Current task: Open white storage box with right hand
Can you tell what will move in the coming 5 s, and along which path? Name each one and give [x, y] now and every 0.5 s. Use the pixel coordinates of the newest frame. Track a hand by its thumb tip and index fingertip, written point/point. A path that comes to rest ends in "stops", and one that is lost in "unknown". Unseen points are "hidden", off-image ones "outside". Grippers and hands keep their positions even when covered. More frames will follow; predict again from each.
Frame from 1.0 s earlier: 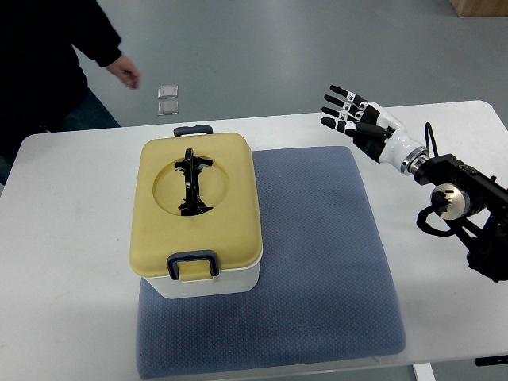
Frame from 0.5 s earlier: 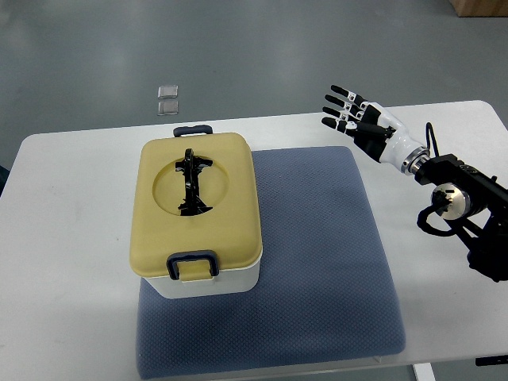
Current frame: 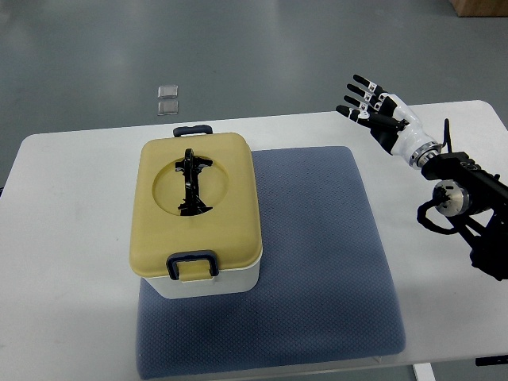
right white and black robot hand: [337, 109]/[354, 77] [343, 102]/[360, 69] [333, 97]/[342, 54] [323, 93]/[324, 39] [286, 101]/[264, 40] [236, 130]/[179, 75] [217, 159]/[147, 128] [213, 175]/[156, 169] [207, 181]/[164, 181] [208, 187]/[178, 191] [199, 185]/[183, 188]

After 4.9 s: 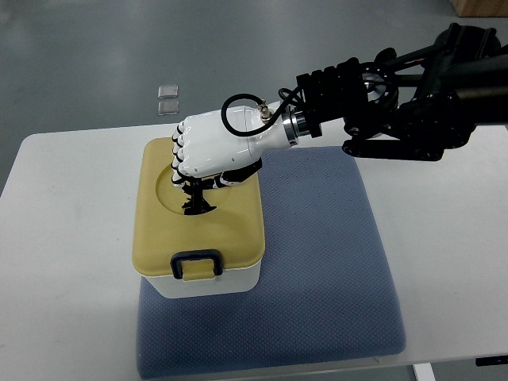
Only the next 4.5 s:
yellow box lid with black handle: [198, 202] [191, 202] [203, 154] [250, 167] [297, 181] [332, 194] [319, 209] stops
right white and black robot hand: [202, 186]/[186, 188] [191, 182]/[173, 187] [213, 122]/[193, 122] [263, 139]/[243, 137] [313, 156]/[293, 152] [349, 174]/[328, 169] [328, 197]/[301, 191] [322, 165]/[286, 143] [303, 114]/[282, 73] [289, 79]/[282, 26]

